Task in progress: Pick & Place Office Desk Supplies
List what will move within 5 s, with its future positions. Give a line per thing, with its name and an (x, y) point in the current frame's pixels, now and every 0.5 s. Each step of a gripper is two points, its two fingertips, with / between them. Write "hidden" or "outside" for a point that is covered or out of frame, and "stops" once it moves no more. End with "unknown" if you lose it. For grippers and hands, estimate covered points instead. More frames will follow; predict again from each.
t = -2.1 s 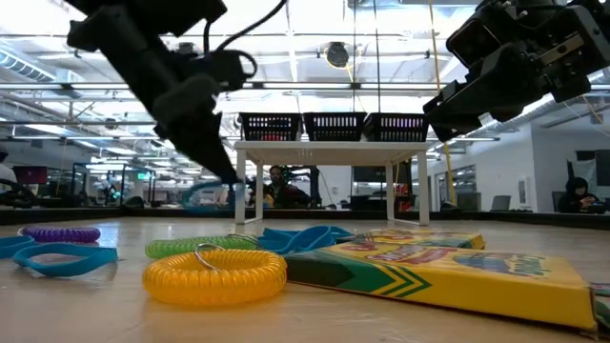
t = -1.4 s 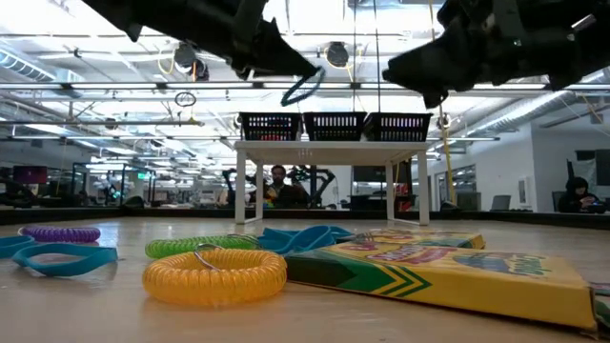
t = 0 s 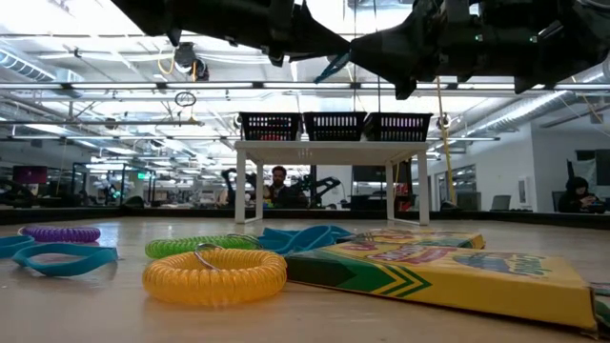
blue rubber wristband: (334, 67) (338, 72) (357, 80) (369, 82) (387, 94) (397, 111) hidden hidden hidden hidden hidden
robot's left gripper: (350, 47)/(350, 47) (349, 47)/(350, 47) (324, 42)/(334, 34) (296, 50)/(307, 40) (294, 59)/(305, 50) (293, 60)/(304, 51) (293, 60)/(304, 51) (293, 62)/(304, 52) (292, 65)/(303, 55) (271, 98)/(277, 91) (296, 138)/(300, 133)
robot's right gripper: (352, 46)/(349, 56) (351, 51)/(351, 52) (355, 57)/(355, 57) (364, 58)/(364, 58) (383, 88)/(383, 88) (387, 96)/(388, 97) (384, 93)/(389, 99) (387, 98)/(392, 104) (385, 94)/(389, 101) (384, 42)/(378, 56) (398, 25)/(385, 40)

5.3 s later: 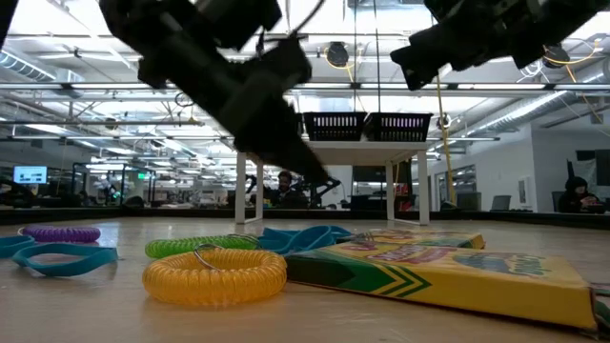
blue rubber wristband: (329, 234) (329, 234) (329, 234) (330, 231) (335, 182) (343, 93) (353, 59) (360, 40) (360, 42) (358, 49) (358, 49)
robot's left gripper: (327, 179)/(330, 178) (333, 223)/(336, 225) (328, 231)/(333, 234) (332, 240)/(333, 241) (341, 161)/(342, 161) (348, 55)/(348, 55) (349, 48)/(349, 48) (360, 31)/(360, 31) stops
robot's right gripper: (409, 39)/(393, 54) (421, 44)/(402, 58) (421, 46)/(402, 59) (408, 62)/(394, 74) (408, 62)/(394, 74) (404, 50)/(391, 64) (381, 38)/(371, 53) (374, 28)/(364, 44) (376, 14)/(366, 31) (367, 15)/(358, 32) (363, 19)/(362, 20)

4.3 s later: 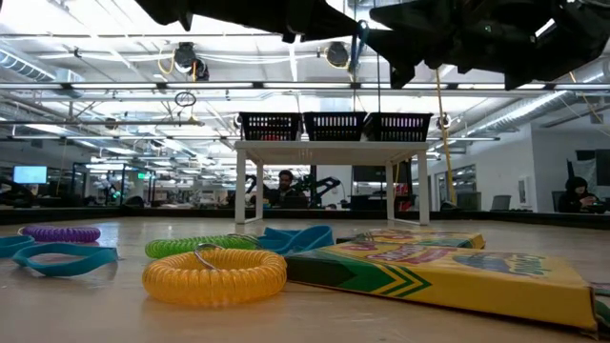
blue rubber wristband: (358, 49) (358, 49) (358, 49) (358, 57) (360, 64) (370, 80) (387, 104) hidden hidden hidden hidden
robot's left gripper: (361, 28)/(361, 27) (361, 28)/(361, 28) (359, 29)/(360, 28) (343, 35)/(356, 20) (290, 7)/outside (249, 65)/(257, 46) (248, 65)/(256, 43) (250, 61)/(258, 38) (250, 62)/(258, 38) (250, 61)/(259, 37) (253, 54)/(261, 30)
robot's right gripper: (369, 16)/(359, 34) (365, 19)/(361, 26) (361, 25)/(361, 25) (360, 37)/(360, 37) (360, 49)/(360, 49) (365, 76)/(365, 76) (385, 100)/(385, 101) (383, 101)/(390, 105) (379, 98)/(388, 105) (380, 100)/(387, 109) (383, 92)/(389, 101)

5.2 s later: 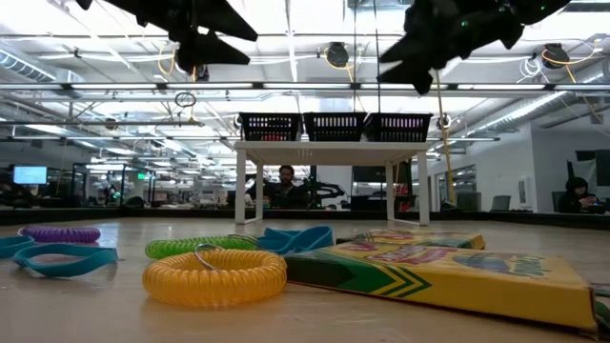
purple coil keychain: (60, 234) (60, 234) (60, 234) (60, 234) (60, 234) (85, 232) (197, 150) (281, 74) (292, 75) (288, 94) (285, 109)
robot's left gripper: (250, 60)/(258, 37) (256, 95)/(256, 68) (129, 161)/(130, 140) (71, 228)/(65, 234) (77, 247)/(70, 253) (92, 244)/(92, 244) (206, 143)/(206, 143) (291, 67)/(292, 67) (288, 52)/(289, 52) (272, 73)/(273, 73) (280, 105)/(282, 105)
robot's right gripper: (380, 62)/(379, 79) (406, 5)/(387, 30) (449, 12)/(416, 41) (451, 21)/(418, 47) (451, 21)/(417, 48) (451, 21)/(418, 48) (449, 22)/(416, 48) (449, 22)/(416, 48) (460, 12)/(429, 38) (465, 21)/(440, 42) (465, 22)/(440, 43)

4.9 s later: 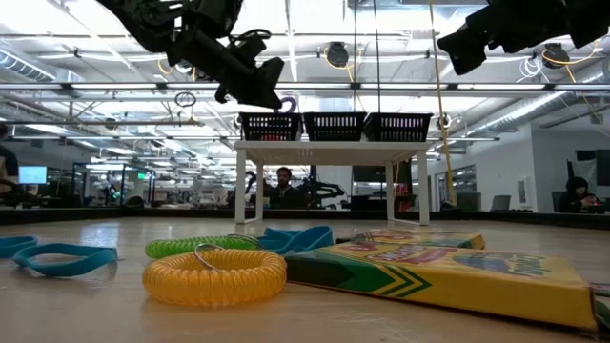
blue rubber wristband: (295, 241) (295, 241) (295, 241) (295, 241) (295, 241) (295, 241) (295, 241) (295, 241) (295, 241) (283, 243) (278, 245)
orange coil keychain: (214, 276) (214, 276) (214, 276) (214, 276) (214, 276) (214, 276) (214, 276) (214, 276) (214, 276) (176, 281) (157, 284)
yellow Crayola crayon box: (438, 276) (438, 276) (438, 276) (438, 276) (438, 276) (438, 276) (438, 276) (438, 276) (438, 276) (429, 287) (426, 291)
robot's left gripper: (280, 105)/(282, 104) (263, 107)/(268, 107) (270, 107)/(282, 104) (268, 48)/(277, 41) (218, 74)/(220, 57) (226, 132)/(229, 120) (266, 163)/(270, 153) (308, 145)/(314, 127) (335, 168)/(346, 136) (354, 173)/(364, 136) (353, 176)/(364, 141)
robot's right gripper: (465, 22)/(440, 43) (466, 22)/(441, 44) (466, 22)/(441, 44) (466, 23)/(441, 44) (466, 23)/(441, 44) (464, 23)/(439, 45) (467, 124)/(453, 152) (462, 175)/(448, 201) (469, 208)/(458, 237) (466, 191)/(447, 226) (464, 205)/(442, 233)

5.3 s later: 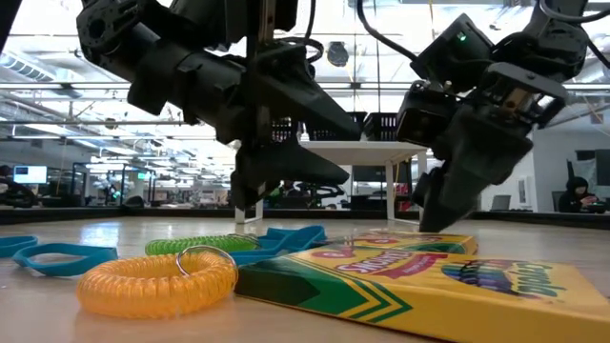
blue rubber wristband: (278, 245) (278, 245) (278, 245) (275, 245) (261, 245) (259, 245) (257, 246) (248, 248) stops
yellow Crayola crayon box: (402, 245) (402, 245) (402, 245) (394, 244) (361, 243) (355, 242) (349, 241) (318, 237) (318, 237) (318, 237) (328, 240)
robot's left gripper: (348, 174)/(359, 128) (374, 153)/(385, 116) (393, 79)/(401, 50) (382, 53)/(389, 26) (379, 59)/(386, 33) (374, 73)/(382, 50) (358, 107)/(366, 90) (358, 107)/(366, 91) (356, 111)/(364, 94) (330, 165)/(341, 142) (329, 230)/(341, 214)
robot's right gripper: (445, 203)/(427, 229) (428, 192)/(409, 216) (438, 191)/(397, 194) (458, 199)/(392, 201) (408, 245)/(367, 227) (397, 253)/(375, 242) (393, 246)/(376, 242) (381, 242)/(378, 241) (370, 218)/(370, 218) (368, 193)/(366, 195) (378, 197)/(376, 210)

